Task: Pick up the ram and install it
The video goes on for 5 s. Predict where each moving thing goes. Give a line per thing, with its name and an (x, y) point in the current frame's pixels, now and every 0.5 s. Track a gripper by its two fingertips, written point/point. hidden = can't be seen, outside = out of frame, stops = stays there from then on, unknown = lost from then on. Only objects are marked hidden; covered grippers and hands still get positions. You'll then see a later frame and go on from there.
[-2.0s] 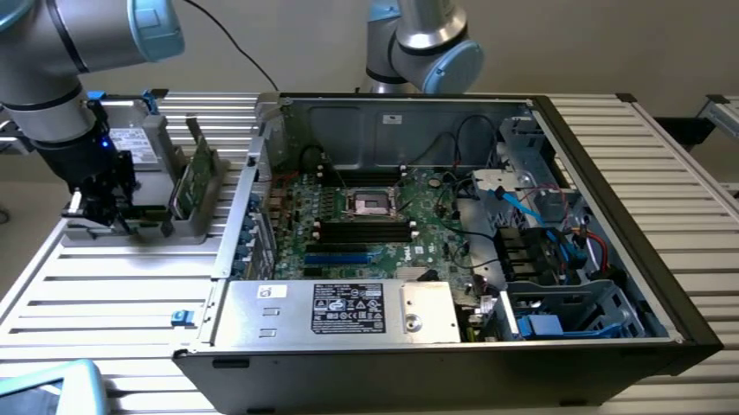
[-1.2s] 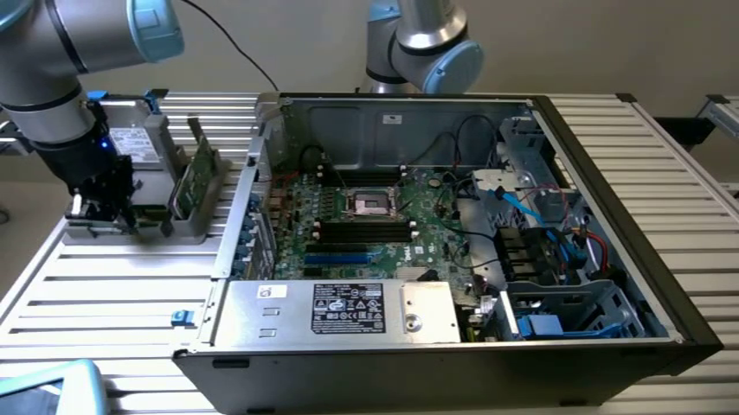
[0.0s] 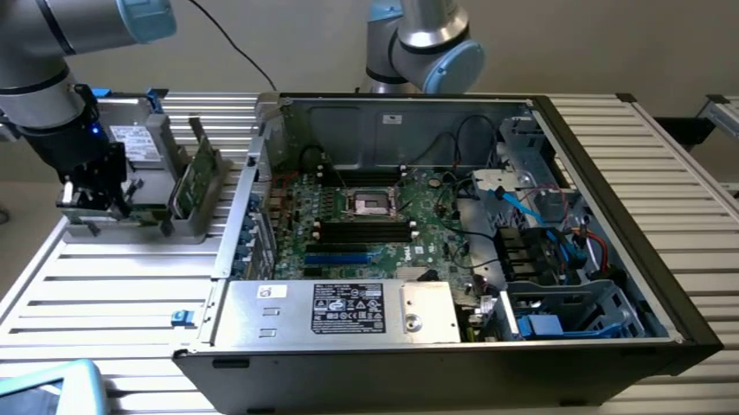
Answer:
green RAM stick: (112, 216) (105, 206) (96, 195) (88, 184) (80, 172) (72, 159) (72, 146) (76, 133) (90, 123) (103, 114) (119, 106)
gripper: (121, 213)/(120, 214) (116, 204)/(115, 206) (109, 194)/(108, 195) (101, 182)/(100, 183) (93, 169)/(92, 171) (85, 156)/(84, 158) (86, 143)/(84, 144) (92, 128)/(90, 130) (100, 114)/(99, 116) (114, 106)/(113, 108) (135, 101)/(134, 103)

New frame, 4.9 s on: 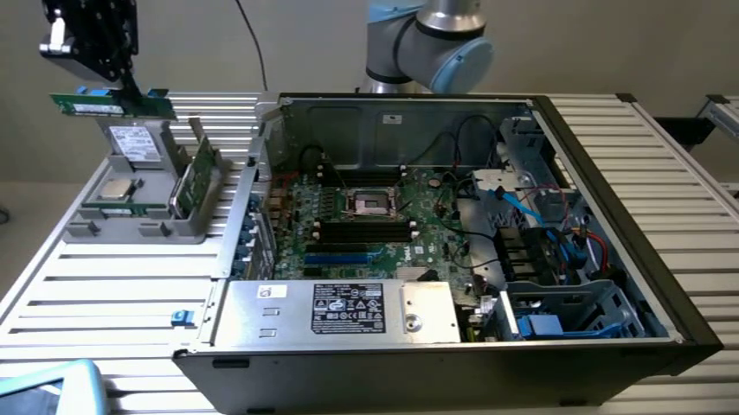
green RAM stick: (114, 106) (136, 105) (156, 105) (176, 105) (196, 105) (217, 104) (237, 104) (257, 104) (278, 104) (298, 104) (316, 105)
gripper: (132, 102)/(131, 104) (156, 101)/(155, 102) (176, 101)/(175, 102) (196, 101)/(196, 102) (216, 101)/(216, 102) (236, 101)/(236, 102) (257, 101)/(256, 102) (276, 101)/(276, 102) (296, 100)/(296, 102) (316, 100)/(316, 102) (336, 101)/(336, 103)

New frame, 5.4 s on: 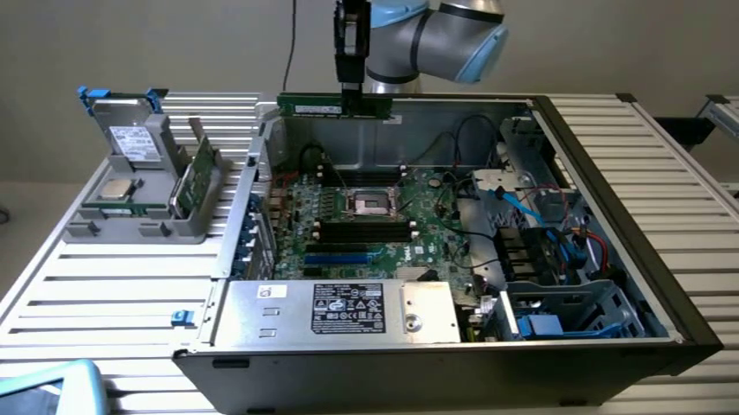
green RAM stick: (335, 106) (339, 109) (342, 111) (342, 111) (342, 111) (343, 115) (344, 121) (346, 128) (349, 135) (351, 140) (353, 146)
gripper: (352, 103)/(352, 104) (360, 106)/(360, 107) (359, 106)/(359, 107) (359, 106)/(359, 107) (359, 106)/(359, 107) (360, 110)/(360, 112) (361, 117)/(361, 118) (363, 123)/(364, 125) (366, 130)/(366, 131) (367, 136)/(367, 137) (367, 141)/(367, 142)

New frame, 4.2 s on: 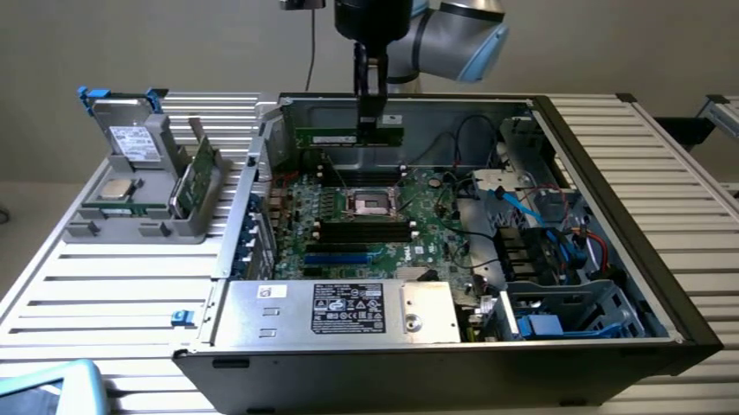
green RAM stick: (350, 137) (352, 143) (354, 148) (356, 153) (358, 158) (360, 164) (361, 169) (363, 175) (364, 180) (365, 186) (365, 190)
gripper: (366, 132)/(367, 134) (367, 138)/(367, 139) (368, 142)/(368, 144) (372, 147)/(372, 149) (377, 153)/(377, 155) (377, 159)/(377, 161) (377, 165)/(377, 166) (378, 170)/(378, 171) (379, 176)/(379, 177) (379, 181)/(379, 183) (380, 186)/(380, 187)

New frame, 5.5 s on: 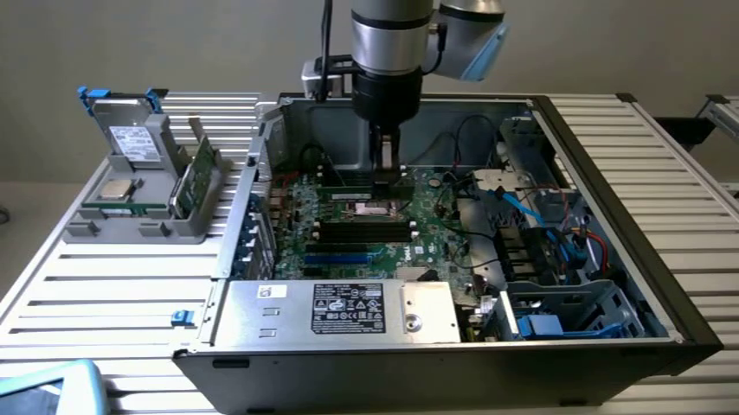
green RAM stick: (366, 194) (366, 197) (367, 201) (368, 206) (367, 209) (367, 212) stops
gripper: (380, 190)/(380, 191) (380, 193)/(380, 195) (383, 197)/(383, 199) (383, 202)/(383, 203) (381, 206)/(381, 208) (379, 208)/(380, 210) stops

